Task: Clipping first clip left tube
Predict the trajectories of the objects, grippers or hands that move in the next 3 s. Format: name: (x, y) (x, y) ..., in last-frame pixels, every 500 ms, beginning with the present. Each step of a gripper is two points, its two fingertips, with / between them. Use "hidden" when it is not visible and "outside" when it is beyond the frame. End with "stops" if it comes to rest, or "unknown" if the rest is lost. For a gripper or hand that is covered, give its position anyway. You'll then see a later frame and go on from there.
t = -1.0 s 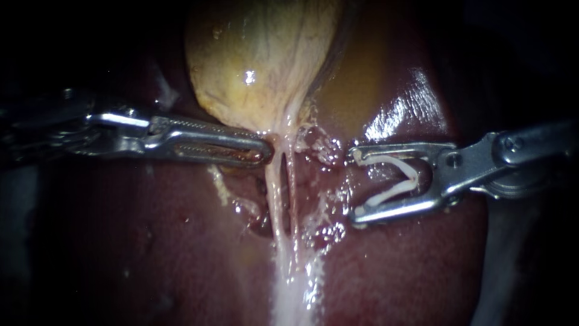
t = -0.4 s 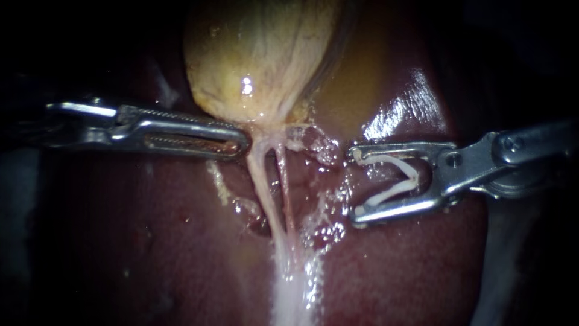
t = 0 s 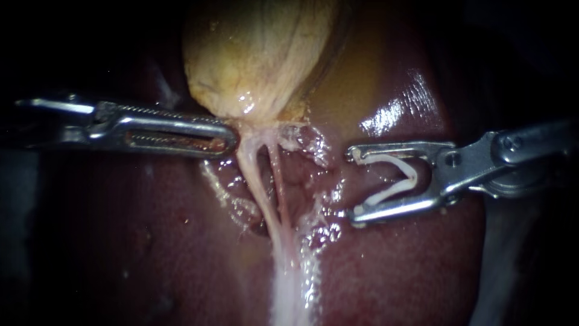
white surgical clip: (387, 180) (346, 197) (305, 207) (282, 225) (276, 232) (269, 240) (262, 247)
right gripper: (348, 153)/(350, 218) (310, 170)/(306, 235) (273, 180)/(268, 241) (255, 197)/(247, 259) (246, 213)/(240, 259) (238, 230)/(234, 260) (229, 247)/(227, 260)

